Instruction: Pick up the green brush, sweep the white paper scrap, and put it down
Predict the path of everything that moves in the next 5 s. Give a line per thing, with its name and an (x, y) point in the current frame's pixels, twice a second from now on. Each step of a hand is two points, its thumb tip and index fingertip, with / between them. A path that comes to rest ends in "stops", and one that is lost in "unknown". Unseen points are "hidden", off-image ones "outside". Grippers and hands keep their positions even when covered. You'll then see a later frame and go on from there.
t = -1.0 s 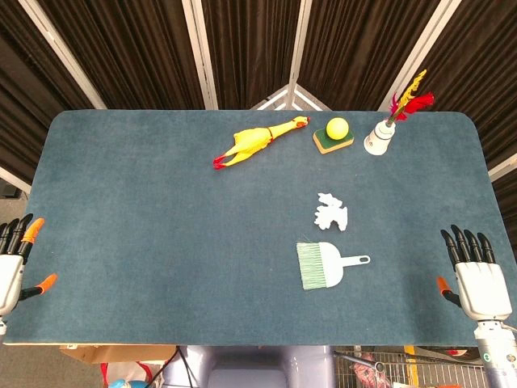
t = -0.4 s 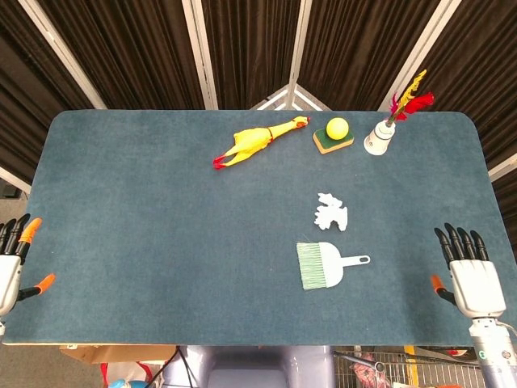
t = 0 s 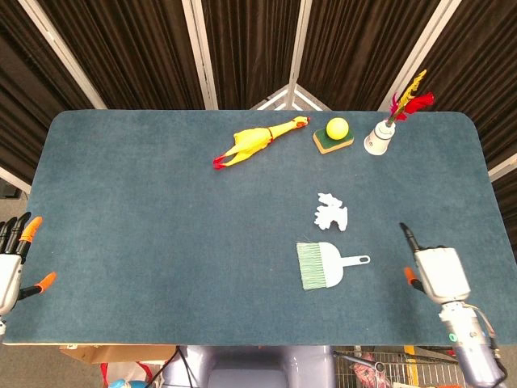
green hand brush: (327, 264) (327, 264) (327, 264) (327, 264) (327, 264) (322, 262) (303, 244) (315, 218) (359, 195) (386, 186) (337, 200)
white paper scrap: (331, 213) (331, 213) (331, 213) (331, 213) (331, 213) (331, 213) (331, 213) (331, 213) (339, 209) (348, 212) (348, 212)
right robot hand: (406, 269)/(402, 224) (375, 268)/(369, 241) (364, 269)/(360, 248) (356, 268)/(354, 249) (358, 268)/(356, 251) (354, 263)/(352, 248) (336, 243)/(333, 228) (343, 217)/(342, 201) (385, 196)/(385, 178) (411, 188)/(414, 169) (359, 199)/(360, 179)

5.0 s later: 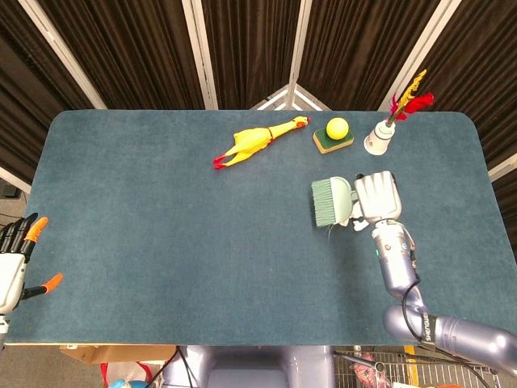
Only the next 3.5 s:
green hand brush: (337, 200) (354, 200) (393, 194) (401, 192) (361, 217) (333, 259) (345, 265) (345, 265)
white paper scrap: (348, 212) (352, 211) (356, 209) stops
right robot hand: (359, 199)/(360, 179) (375, 198)/(376, 181) (409, 192)/(413, 173) (420, 189)/(424, 171) (392, 215)/(391, 197) (368, 259)/(364, 240) (380, 264)/(370, 226) (413, 271)/(402, 226)

